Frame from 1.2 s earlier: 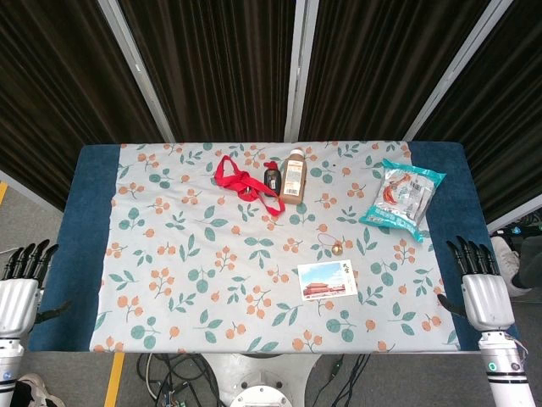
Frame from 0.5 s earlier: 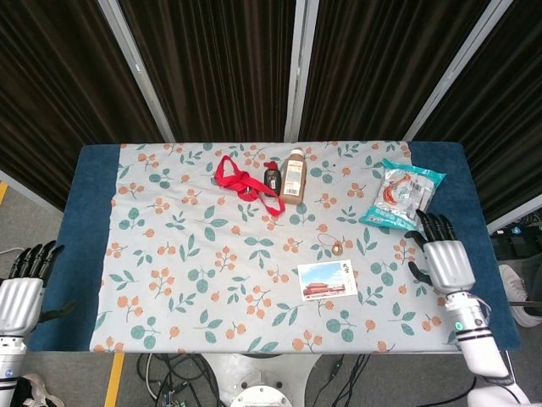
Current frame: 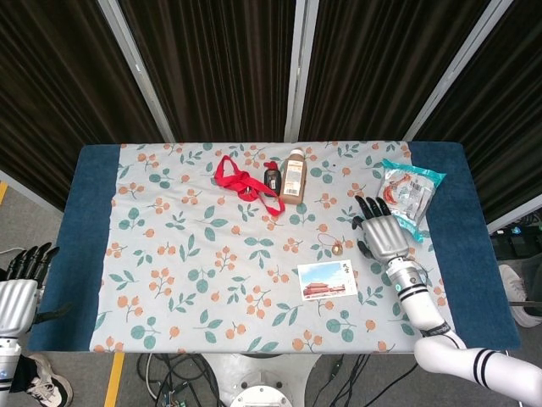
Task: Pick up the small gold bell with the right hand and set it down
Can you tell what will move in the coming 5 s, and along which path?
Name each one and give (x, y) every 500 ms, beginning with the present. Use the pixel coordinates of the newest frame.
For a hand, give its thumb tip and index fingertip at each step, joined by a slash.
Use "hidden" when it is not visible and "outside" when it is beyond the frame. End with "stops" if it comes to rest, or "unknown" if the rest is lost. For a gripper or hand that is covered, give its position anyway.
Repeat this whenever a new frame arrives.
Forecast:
small gold bell: (337, 248) (337, 248) (337, 249) (336, 249) (336, 249) (336, 249) (334, 242) (331, 226) (330, 223) (337, 220) (340, 220)
right robot hand: (358, 242)/(353, 227) (345, 247)/(340, 236) (338, 249)/(335, 241) (338, 250)/(335, 243) (340, 249)/(337, 245) (340, 248)/(337, 245) (338, 242)/(336, 238) (337, 227)/(335, 223) (337, 223)/(336, 220) (344, 221)/(343, 218) (347, 221)/(346, 218)

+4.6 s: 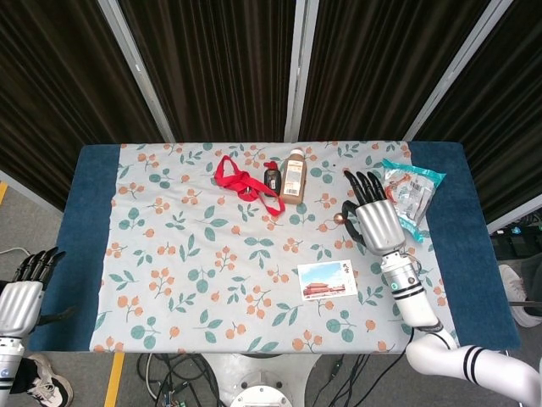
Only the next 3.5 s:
small gold bell: (339, 219) (340, 220) (342, 221) (346, 228) (350, 242) stops
right robot hand: (346, 220)/(345, 217) (347, 222)/(346, 218) (348, 223)/(348, 219) (352, 229)/(351, 226) (355, 242)/(353, 239) (353, 245)/(351, 242) (356, 249)/(354, 243) (370, 251)/(364, 207)

